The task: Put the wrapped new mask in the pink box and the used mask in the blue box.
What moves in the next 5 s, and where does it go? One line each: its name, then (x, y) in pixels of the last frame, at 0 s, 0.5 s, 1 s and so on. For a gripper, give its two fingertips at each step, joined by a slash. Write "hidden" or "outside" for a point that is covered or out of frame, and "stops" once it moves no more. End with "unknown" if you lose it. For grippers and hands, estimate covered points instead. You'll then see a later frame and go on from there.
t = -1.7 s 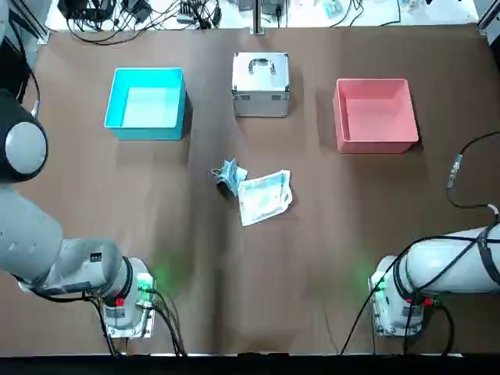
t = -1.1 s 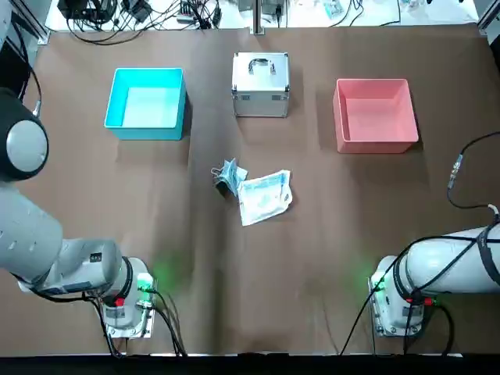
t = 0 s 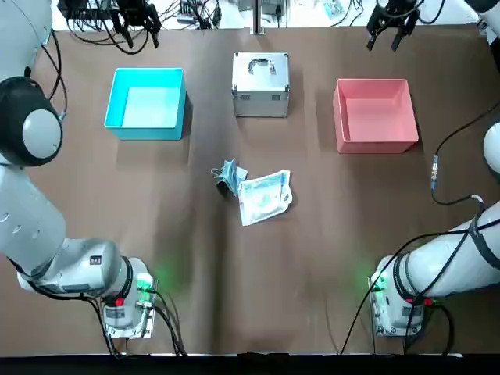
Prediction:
wrapped new mask: (265, 197) (265, 197) (265, 197) (265, 197) (265, 197) (265, 198) (265, 198) (273, 194) (295, 168) (330, 137) (370, 111)
crumpled blue used mask: (230, 176) (230, 176) (230, 176) (230, 176) (230, 176) (230, 176) (231, 178) (236, 177) (238, 174) (226, 147) (205, 105)
left gripper: (131, 48)/(157, 47) (156, 72)/(180, 70) (180, 96)/(203, 93) (199, 119)/(222, 117) (212, 145)/(235, 141) (217, 164)/(240, 160) (220, 177)/(241, 172) (227, 182)/(241, 179) (232, 179)/(238, 178) (220, 150)/(224, 149) (199, 104)/(203, 103)
right gripper: (369, 50)/(394, 51) (337, 85)/(359, 90) (304, 121)/(324, 130) (280, 159)/(299, 166) (277, 180)/(295, 186) (278, 190)/(293, 193) (281, 195)/(289, 195) (290, 189)/(293, 189) (312, 156)/(315, 157) (348, 125)/(351, 126) (389, 101)/(392, 102)

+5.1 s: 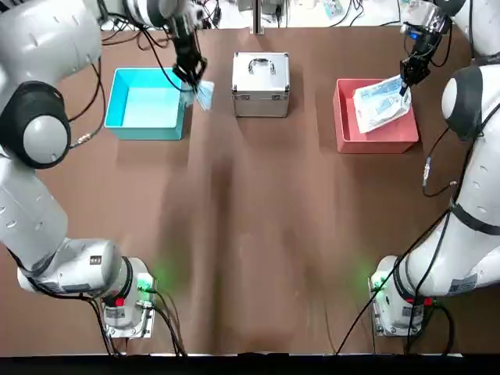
wrapped new mask: (381, 104) (371, 117) (367, 122) stops
crumpled blue used mask: (199, 94) (165, 68) (142, 53) (132, 50) (137, 60) (140, 73) (142, 83) (146, 95) (152, 115) stops
left gripper: (194, 91)/(198, 91) (156, 68)/(160, 67) (130, 54)/(134, 52) (119, 50)/(123, 49) (125, 61)/(129, 59) (130, 73)/(134, 71) (133, 83)/(137, 82) (134, 92)/(140, 90) (128, 90)/(143, 87) (114, 71)/(135, 67) (88, 32)/(113, 30)
right gripper: (400, 95)/(403, 95) (392, 104)/(400, 106) (398, 79)/(413, 82) (413, 43)/(436, 46) (428, 23)/(455, 23) (433, 11)/(460, 11) (433, 16)/(460, 16) (434, 21)/(461, 21) (438, 23)/(467, 22) stops

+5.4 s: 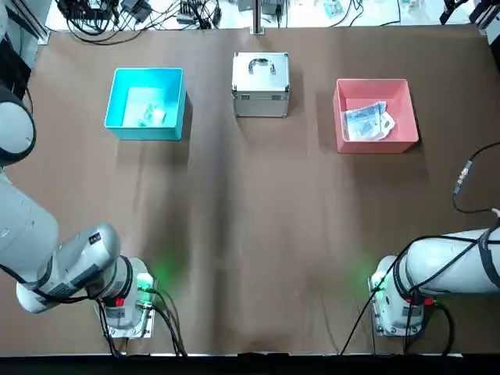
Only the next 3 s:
left gripper: (69, 17)/(94, 16) (75, 17)/(100, 15) (85, 15)/(110, 13) (83, 11)/(109, 8) (80, 11)/(106, 8) (74, 13)/(100, 10) (70, 15)/(96, 12)

